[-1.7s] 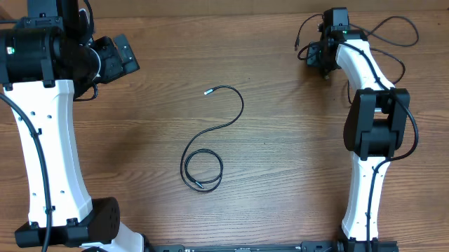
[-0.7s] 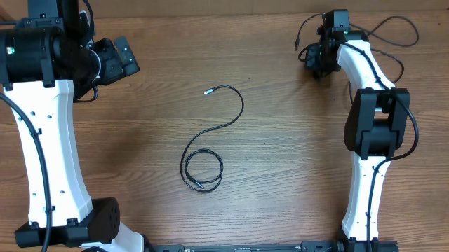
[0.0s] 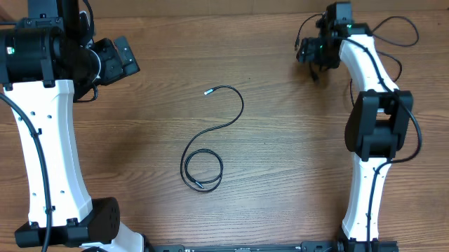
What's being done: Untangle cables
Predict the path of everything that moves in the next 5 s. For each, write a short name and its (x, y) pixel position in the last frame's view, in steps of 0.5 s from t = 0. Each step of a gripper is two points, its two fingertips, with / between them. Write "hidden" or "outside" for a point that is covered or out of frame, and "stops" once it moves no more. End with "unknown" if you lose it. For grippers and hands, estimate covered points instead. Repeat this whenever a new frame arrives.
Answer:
robot's left gripper: (95, 84)/(135, 65) (97, 86)/(137, 67) (111, 86)/(150, 70) (119, 84)/(157, 70) (115, 95)/(153, 79) (130, 96)/(167, 84) (163, 126)/(202, 121) (166, 157)/(202, 151) (163, 168)/(189, 161) (170, 169)/(187, 164) (173, 172)/(184, 169)
robot's right gripper: (299, 57)/(319, 60) (276, 42)/(302, 50) (284, 18)/(314, 34) outside/(301, 17) (264, 36)/(294, 54) (245, 45)/(274, 56) (257, 59)/(281, 69) (257, 62)/(284, 72) (257, 60)/(284, 69) stops

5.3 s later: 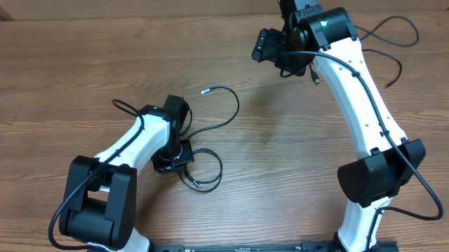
long black cable with silver plugs: (207, 143) (213, 130) (211, 106) (205, 94) (202, 93) (202, 94) (205, 96) (210, 97) (222, 97) (282, 92) (341, 87)
robot's left gripper: (179, 170)/(179, 170) (194, 144)/(194, 144) (200, 84)/(200, 84) (185, 61)/(185, 61) (185, 61)/(185, 61) (186, 61)/(186, 61) (193, 61)/(193, 61) (196, 61)/(197, 61) (183, 78)/(204, 44) (177, 82)/(200, 50) (174, 82)/(198, 49)
robot's right gripper: (256, 57)/(283, 66) (255, 57)/(281, 67) (255, 59)/(282, 66) (239, 82)/(262, 73) (215, 96)/(231, 76) (208, 105)/(220, 80) (208, 97)/(217, 78) (214, 84)/(216, 80) (223, 71)/(223, 71) (287, 37)/(287, 37) (335, 28)/(335, 28)

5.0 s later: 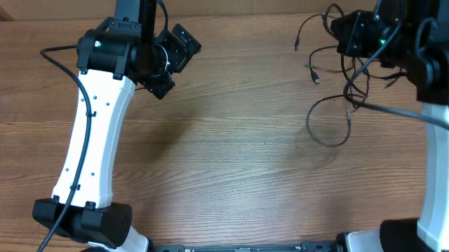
long black cable with silver plugs: (341, 87) (326, 91) (343, 119) (338, 128) (347, 132) (363, 138) (377, 148) stops
robot's left gripper: (174, 82)/(198, 49) (172, 82)/(197, 49) (170, 82)/(195, 49) (170, 84)/(194, 51) (168, 85)/(193, 53) (165, 84)/(190, 53) (164, 84)/(190, 53) (164, 84)/(190, 53) (164, 85)/(189, 54) stops
robot's right gripper: (335, 28)/(335, 28) (369, 34)/(369, 34) (374, 77)/(374, 77) (364, 79)/(364, 79) (383, 93)/(385, 94) (419, 109)/(421, 110) (429, 96)/(432, 98) (416, 108)/(434, 123) (429, 138)/(446, 163) (429, 157)/(448, 183) (424, 165)/(432, 178)

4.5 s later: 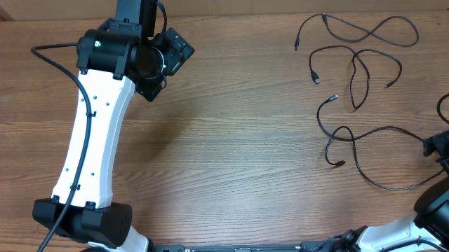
long black cable with silver plugs: (377, 147) (376, 146) (375, 146) (374, 146) (374, 146) (374, 146) (374, 146) (374, 146) (373, 146) (371, 145) (368, 144)
robot's left gripper: (161, 85)/(187, 54) (161, 85)/(187, 54) (161, 85)/(187, 54) (174, 83)/(204, 60) (192, 89)/(225, 72) stops
robot's right gripper: (429, 157)/(448, 183) (424, 165)/(432, 178) (431, 148)/(444, 169) (437, 123)/outside (353, 103)/(370, 119) (324, 140)/(340, 146) (328, 136)/(335, 139) (327, 141)/(333, 144) (328, 144)/(328, 144) (320, 150)/(320, 150) (300, 148)/(324, 144)

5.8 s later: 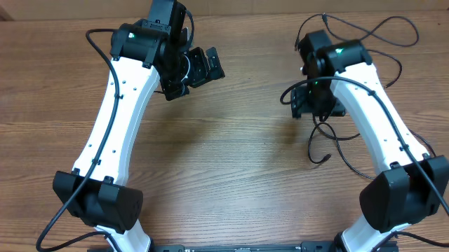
robot's right gripper: (300, 114)/(326, 113) (337, 103)/(341, 104) (323, 122)/(323, 122) (316, 124)/(316, 124) (308, 136)/(308, 136) (308, 135)/(308, 135) (308, 147)/(308, 147) (333, 102)/(334, 103) (400, 101)/(401, 102) (403, 114)/(411, 121) (394, 120)/(407, 135)

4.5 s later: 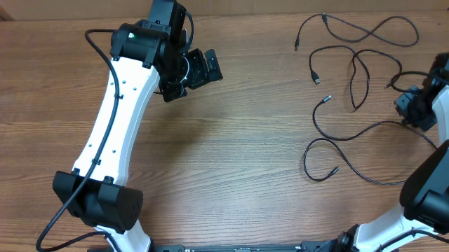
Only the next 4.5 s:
robot's right gripper: (403, 114)/(411, 121) (394, 120)/(407, 135) (390, 117)/(399, 132) (391, 118)/(398, 130) (393, 118)/(396, 123) (392, 113)/(399, 122) (394, 100)/(406, 116) (390, 106)/(403, 121) (392, 104)/(401, 117) (390, 108)/(398, 121)

